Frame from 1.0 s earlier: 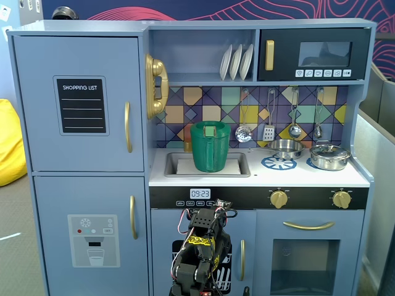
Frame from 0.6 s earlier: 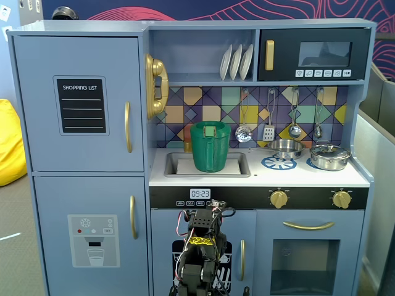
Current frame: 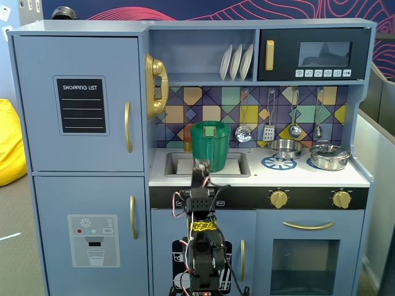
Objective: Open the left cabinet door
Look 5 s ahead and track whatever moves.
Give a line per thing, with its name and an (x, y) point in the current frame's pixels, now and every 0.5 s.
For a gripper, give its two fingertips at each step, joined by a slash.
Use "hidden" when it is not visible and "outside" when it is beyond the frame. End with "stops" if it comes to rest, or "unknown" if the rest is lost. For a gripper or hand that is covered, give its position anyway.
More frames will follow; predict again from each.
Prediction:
blue cabinet door with shopping list: (81, 104) (81, 104) (81, 104) (81, 104) (81, 105) (78, 107) (74, 110) (75, 110) (74, 110) (72, 111) (65, 114)
gripper: (204, 211)/(204, 211) (179, 151)/(179, 151) (148, 135)/(141, 139) (138, 130)/(125, 137) (129, 131)/(116, 137) (103, 131)/(92, 139) (105, 131)/(94, 140) (137, 125)/(125, 132) (159, 125)/(148, 129) (127, 131)/(118, 137) (108, 138)/(99, 145)

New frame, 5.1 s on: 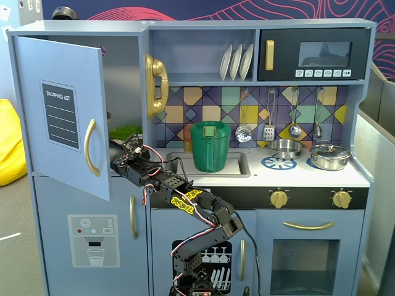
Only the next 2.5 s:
gripper: (108, 138)/(99, 145) (124, 135)/(114, 141) (193, 170)/(183, 171) (211, 233)/(201, 232) (213, 265)/(204, 264) (212, 265)/(206, 264)

